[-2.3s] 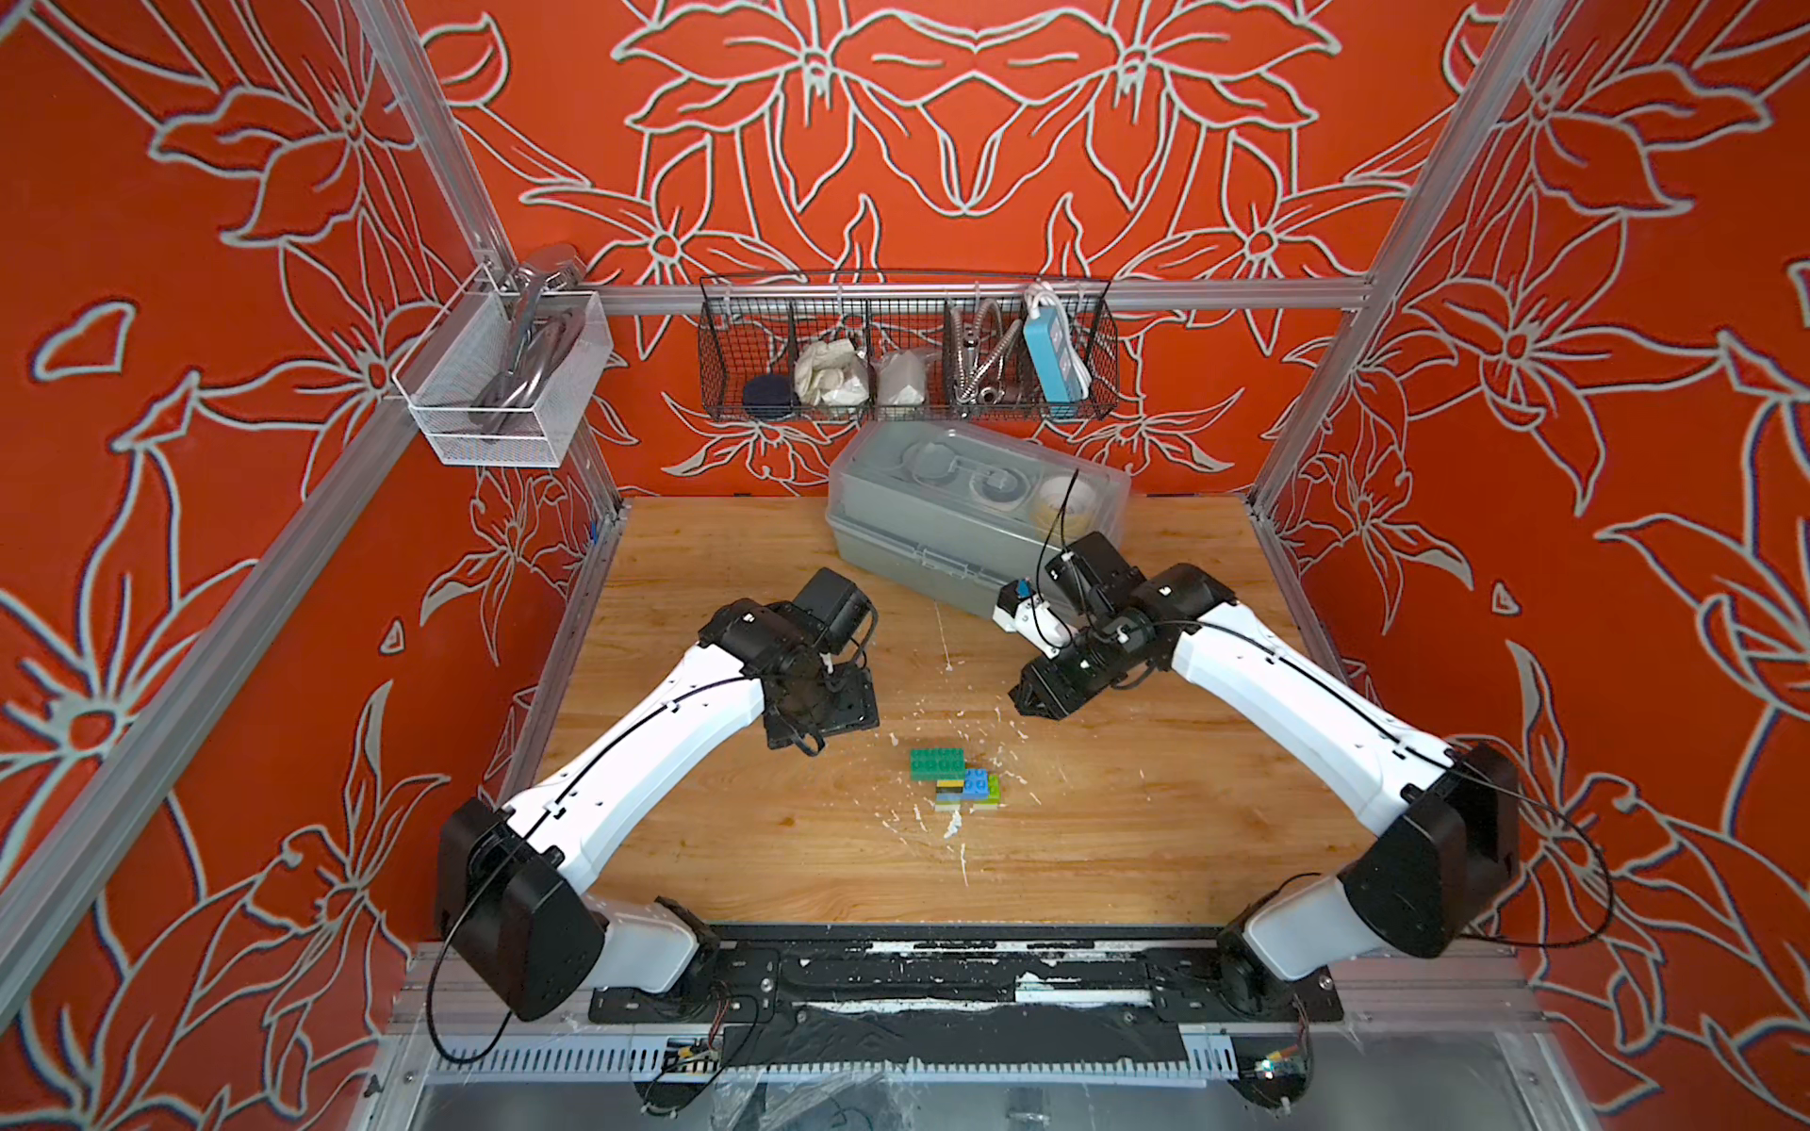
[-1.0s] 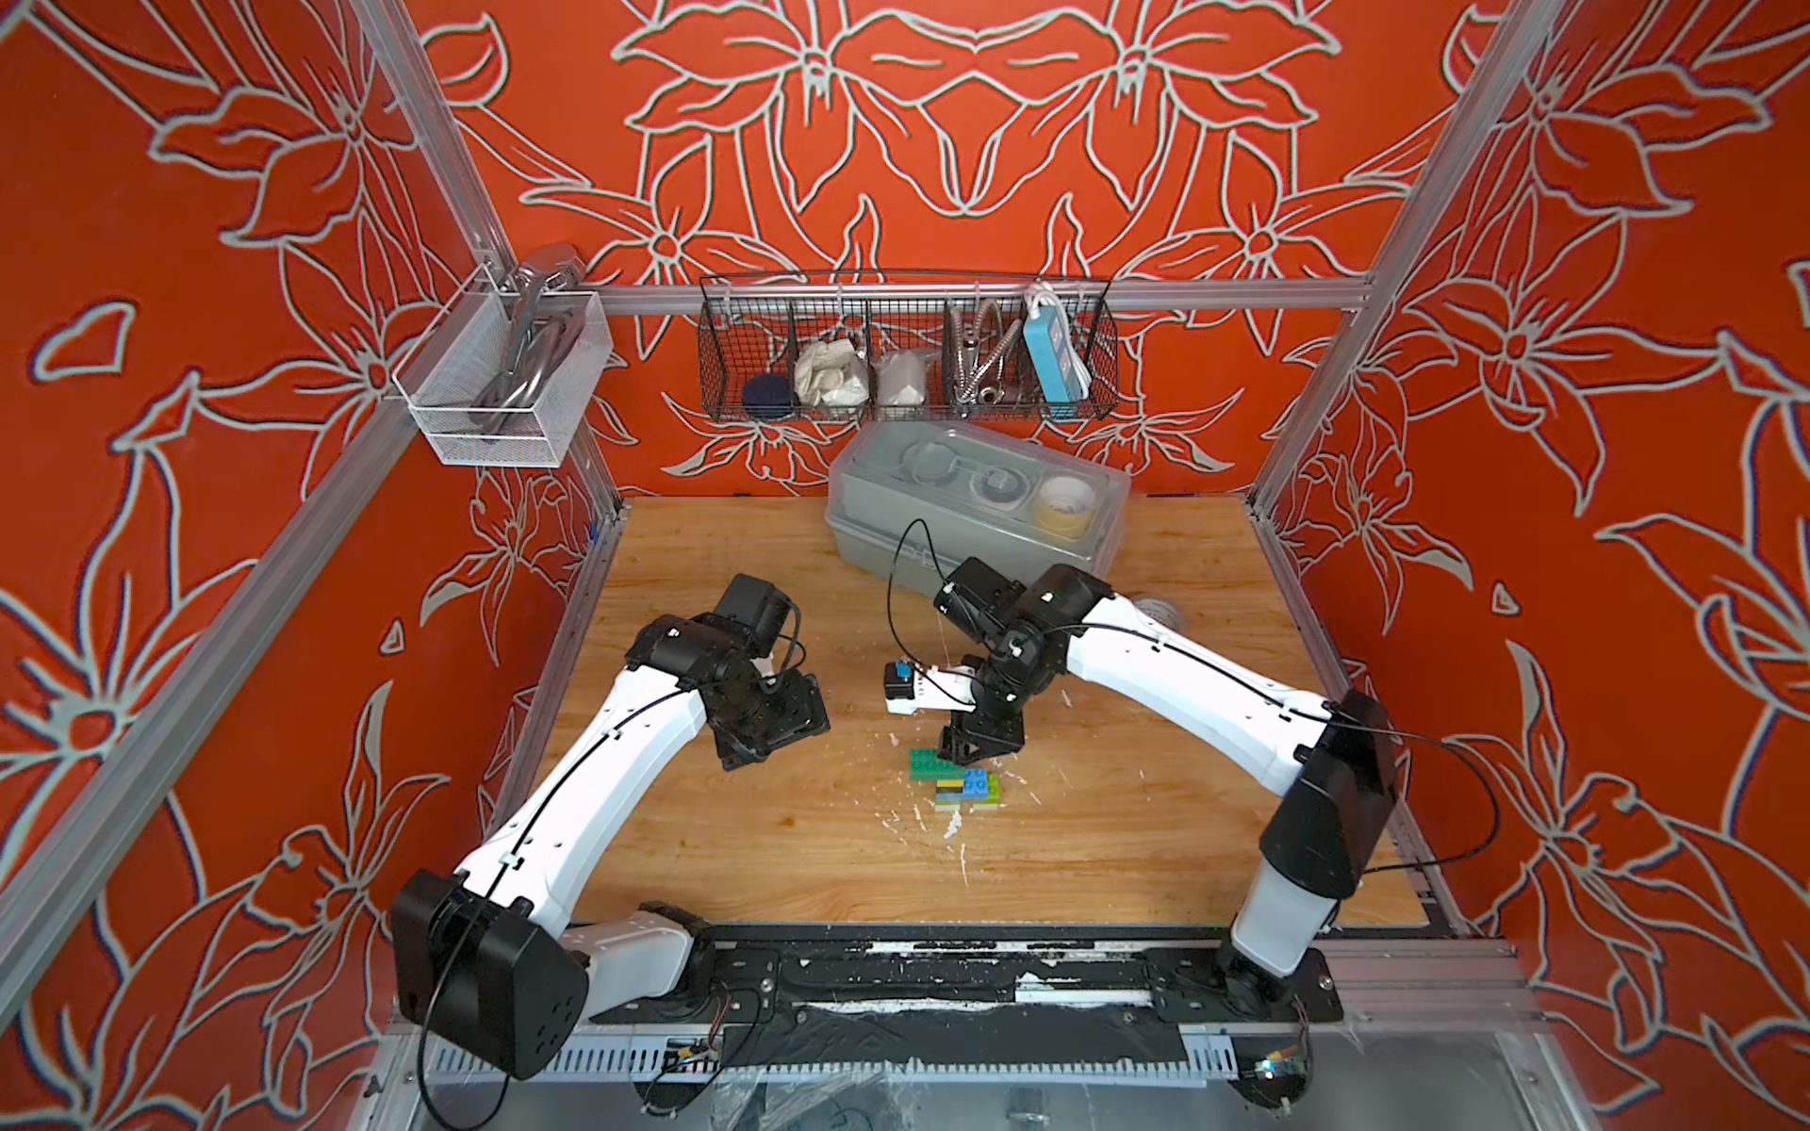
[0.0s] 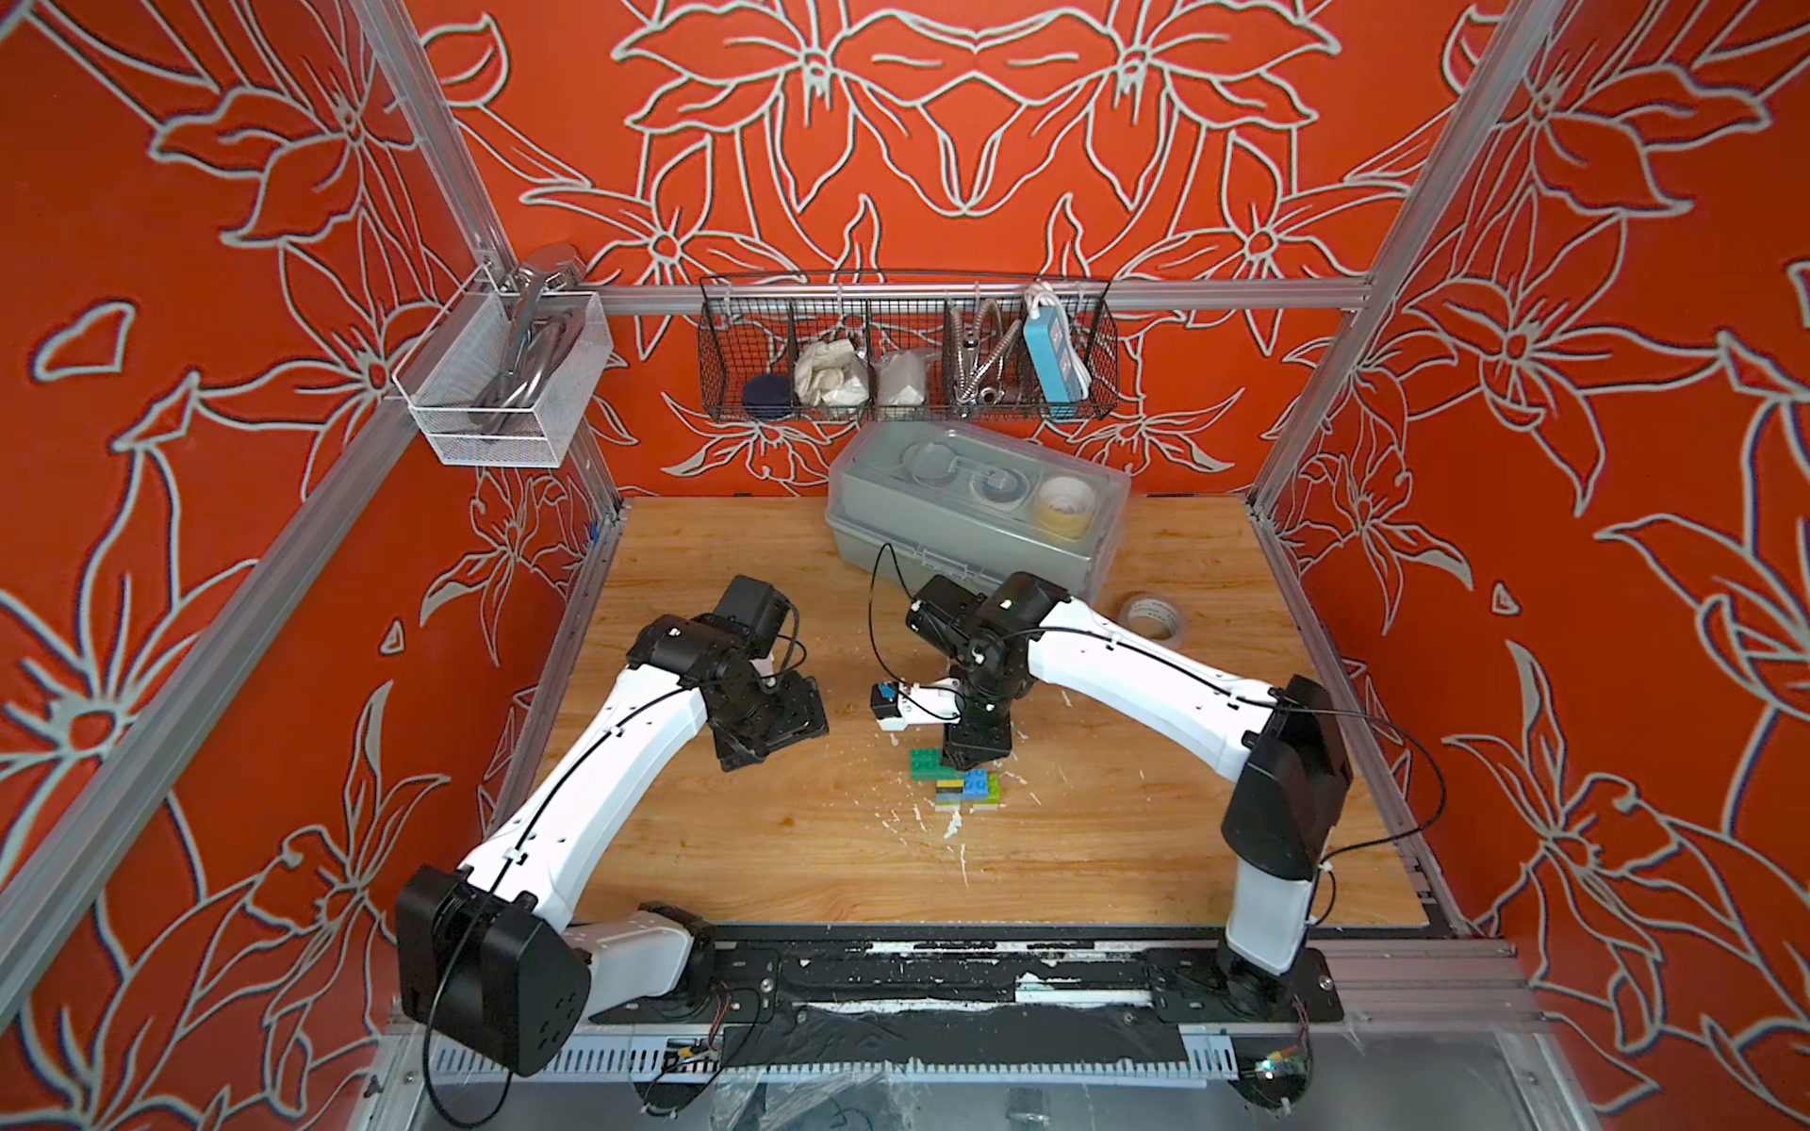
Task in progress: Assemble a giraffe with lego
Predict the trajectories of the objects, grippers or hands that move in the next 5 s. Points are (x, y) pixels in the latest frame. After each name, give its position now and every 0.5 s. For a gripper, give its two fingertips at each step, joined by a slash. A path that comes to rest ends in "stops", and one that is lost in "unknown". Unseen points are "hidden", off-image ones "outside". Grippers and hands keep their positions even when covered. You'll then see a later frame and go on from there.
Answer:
robot's left gripper: (768, 754)/(825, 730) (769, 756)/(825, 732) (769, 756)/(826, 732) (784, 777)/(838, 751) (824, 798)/(872, 771) (834, 798)/(882, 772) stops

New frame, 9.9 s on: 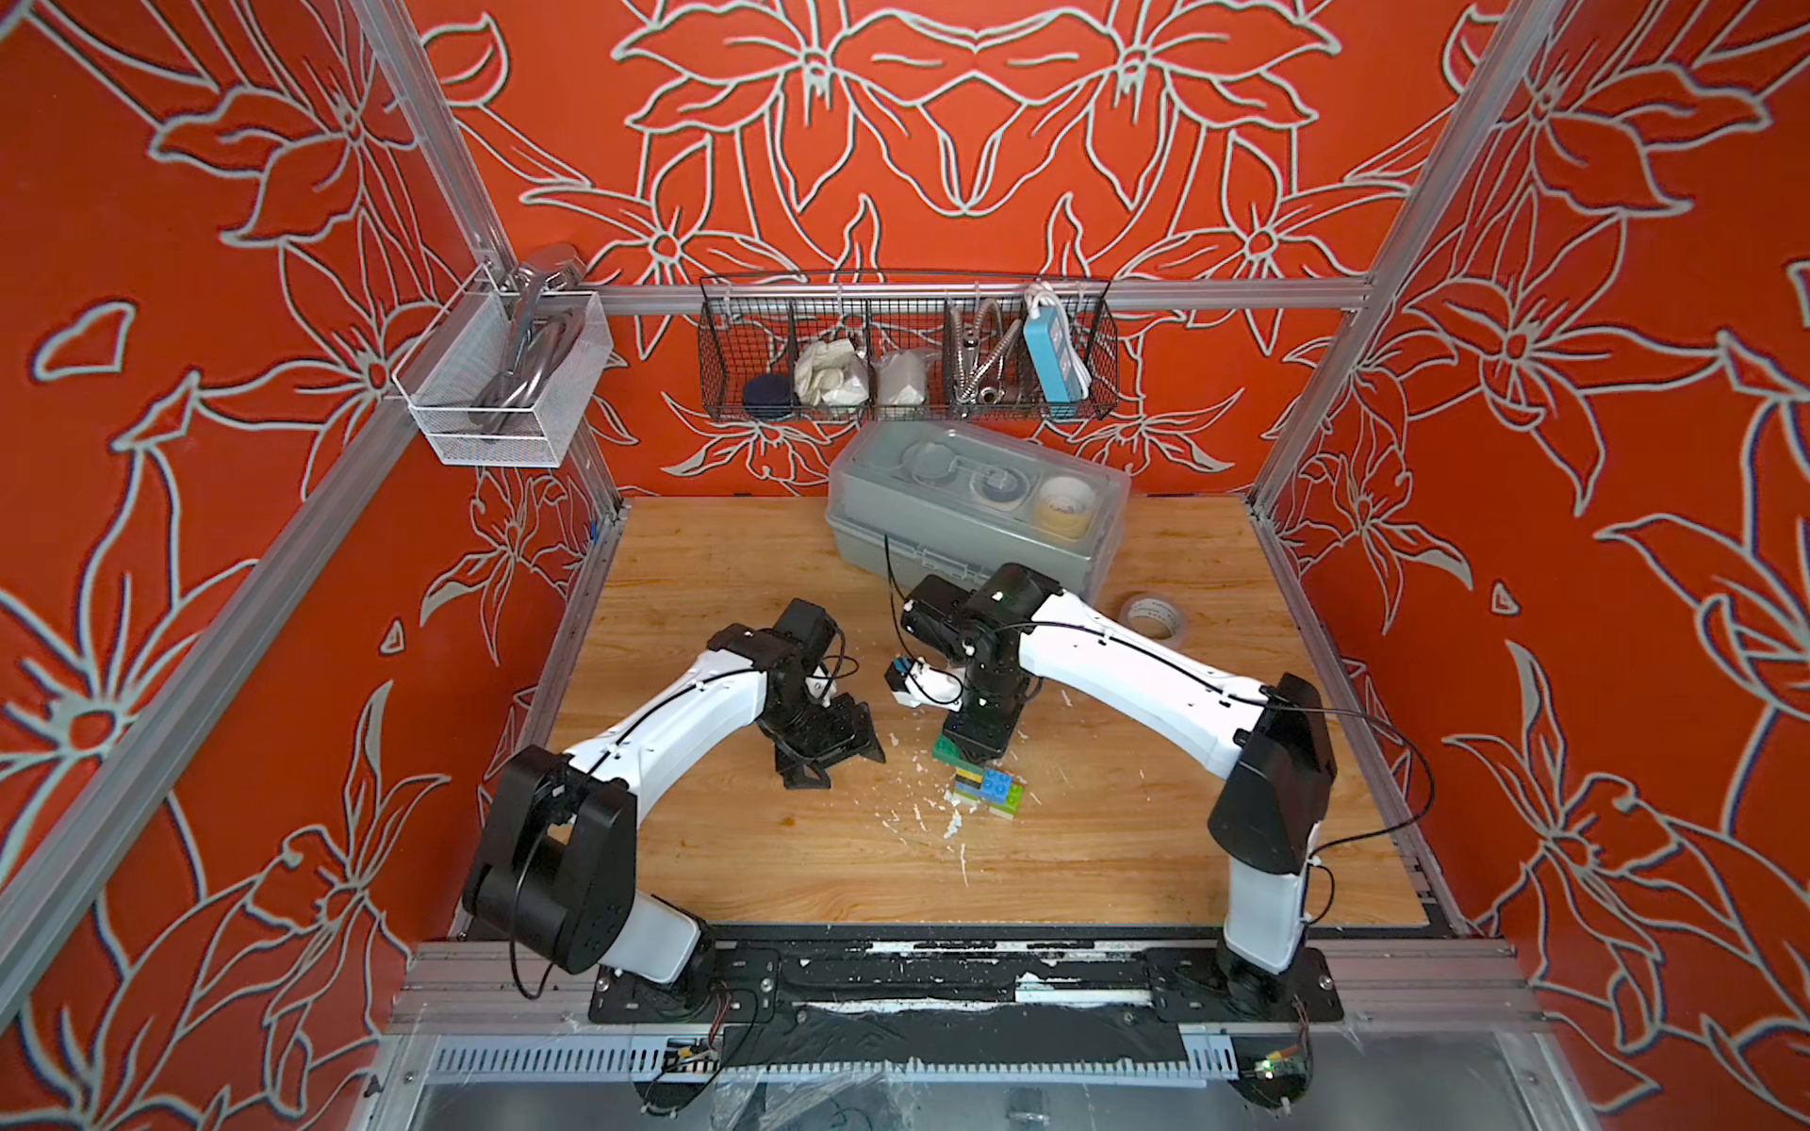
robot's right gripper: (974, 760)/(984, 737) (973, 758)/(984, 736) (974, 759)/(986, 737) (974, 761)/(986, 739) (973, 761)/(986, 738) (970, 770)/(991, 731) (1014, 830)/(1045, 788) (1007, 816)/(1042, 778) (992, 807)/(1025, 770) (988, 803)/(1012, 774) (984, 795)/(1003, 771)

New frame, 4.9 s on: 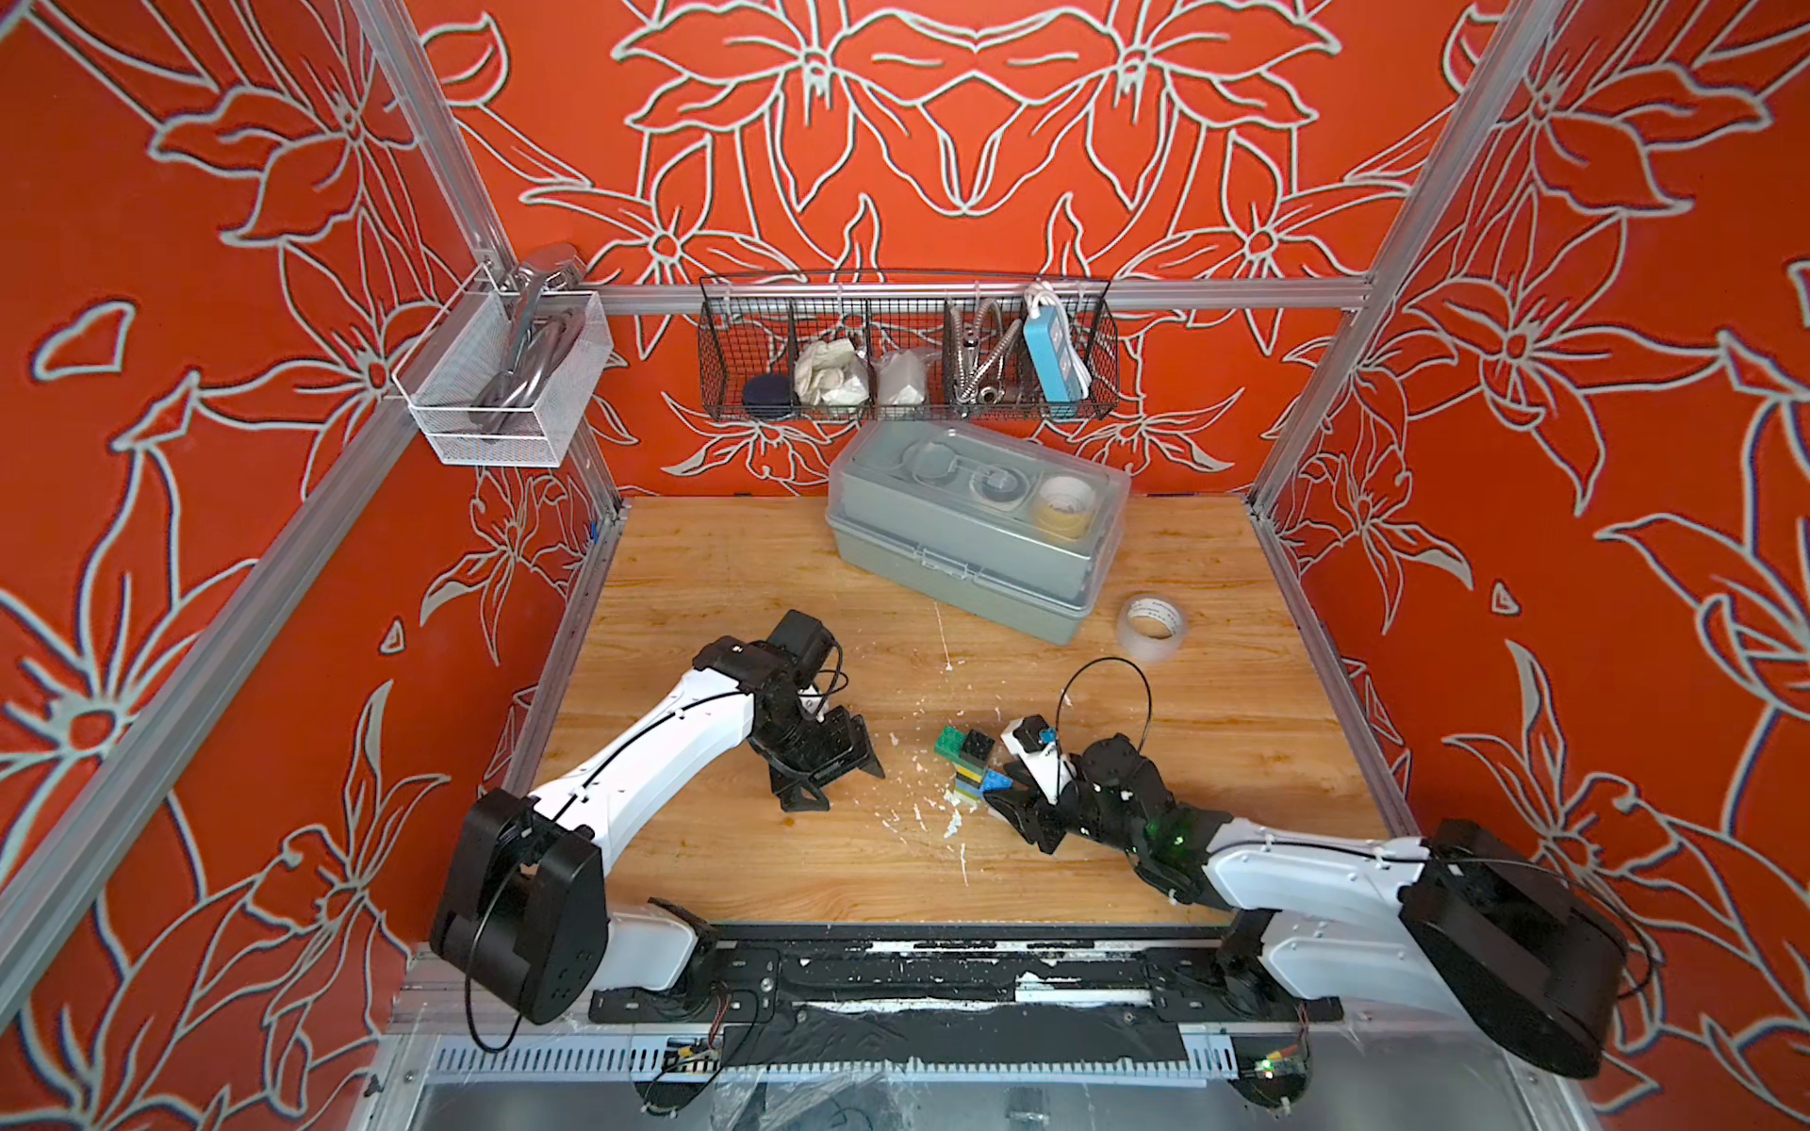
robot's left gripper: (833, 805)/(882, 776) (833, 805)/(882, 776) (833, 805)/(882, 776) (832, 792)/(881, 764) (830, 775)/(880, 750) (830, 771)/(880, 746) (827, 770)/(877, 746) (825, 770)/(875, 746) (824, 770)/(874, 746) (811, 770)/(877, 739) (768, 684)/(842, 666)
robot's right gripper: (985, 795)/(1004, 770) (984, 798)/(1000, 776) (983, 799)/(997, 779) (976, 810)/(985, 791) (977, 794)/(983, 786) (972, 787)/(978, 784) (975, 780)/(981, 780) (974, 781)/(980, 782) (973, 779)/(982, 782) (992, 778)/(1016, 778) (1086, 676)/(1151, 664)

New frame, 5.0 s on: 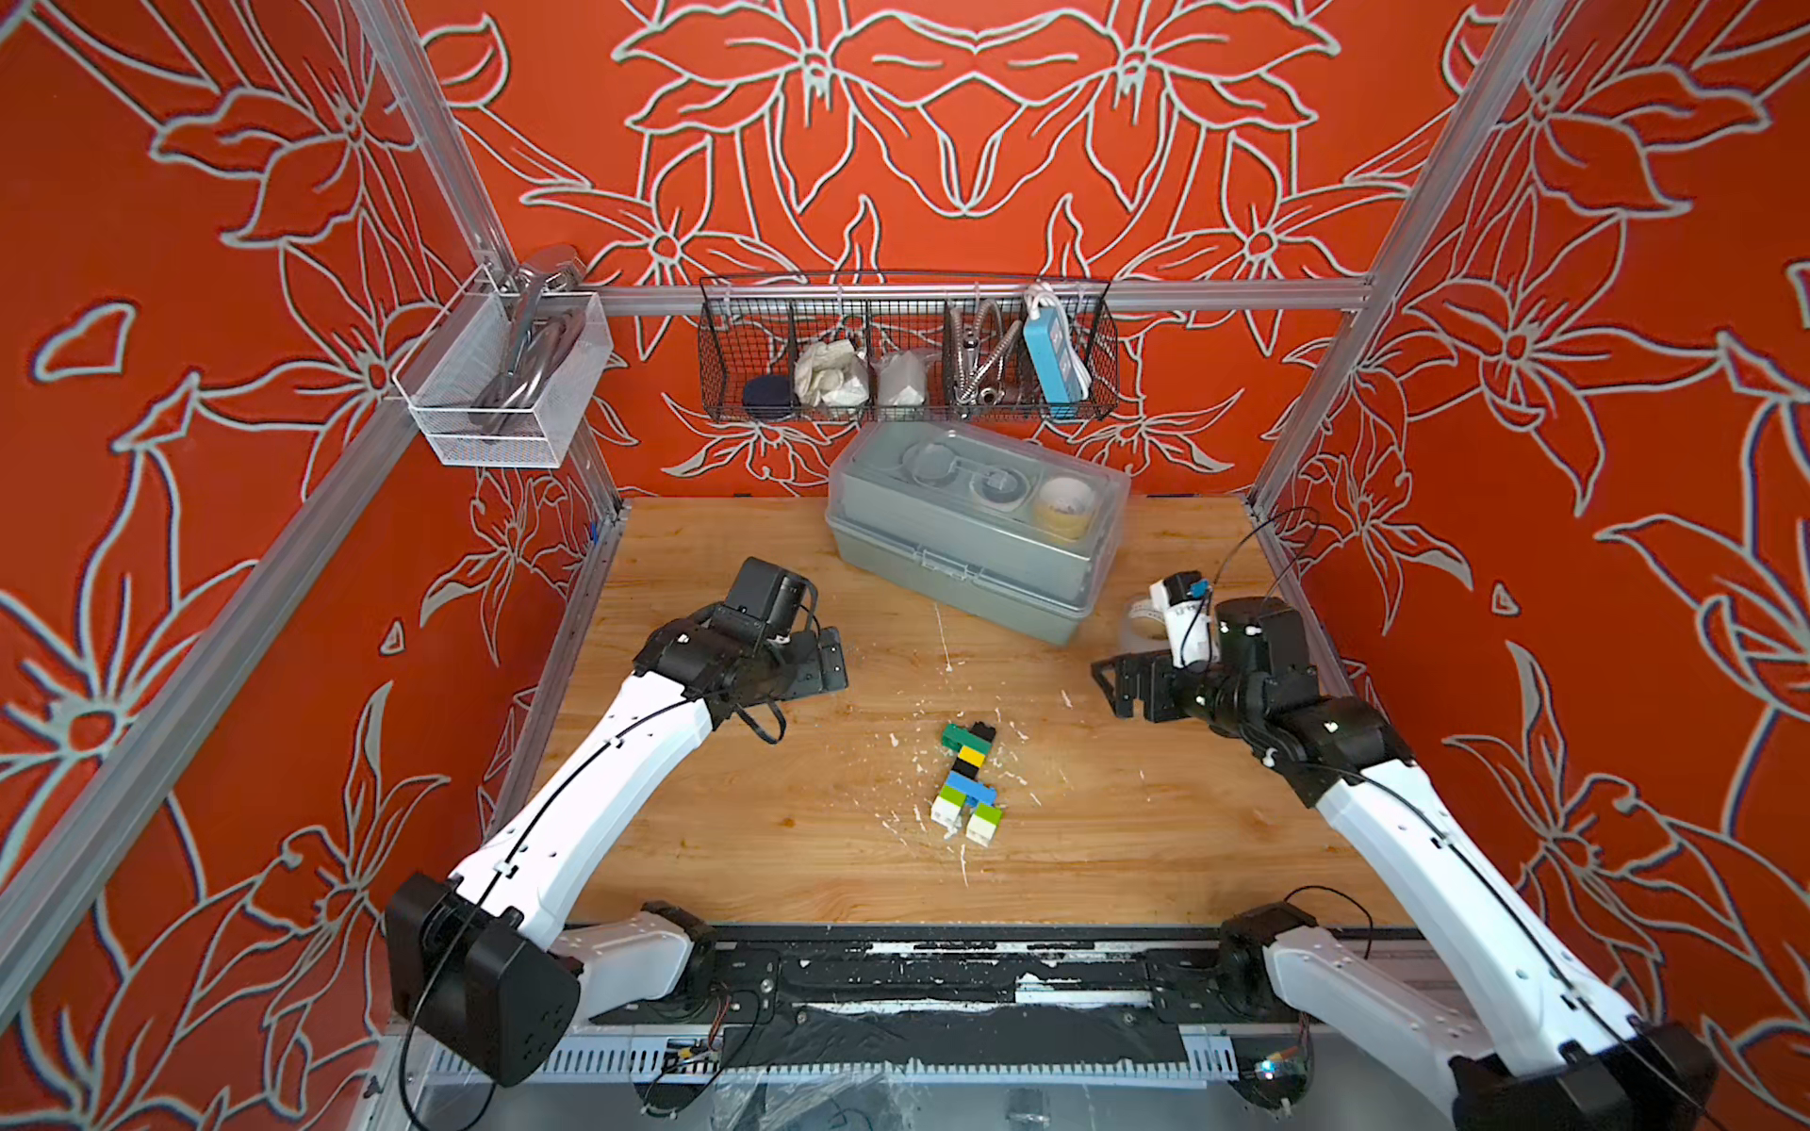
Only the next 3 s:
robot's left gripper: (763, 678)/(837, 662) (705, 662)/(776, 653) (696, 675)/(761, 666) stops
robot's right gripper: (1094, 668)/(1161, 659) (1154, 643)/(1225, 645) stops

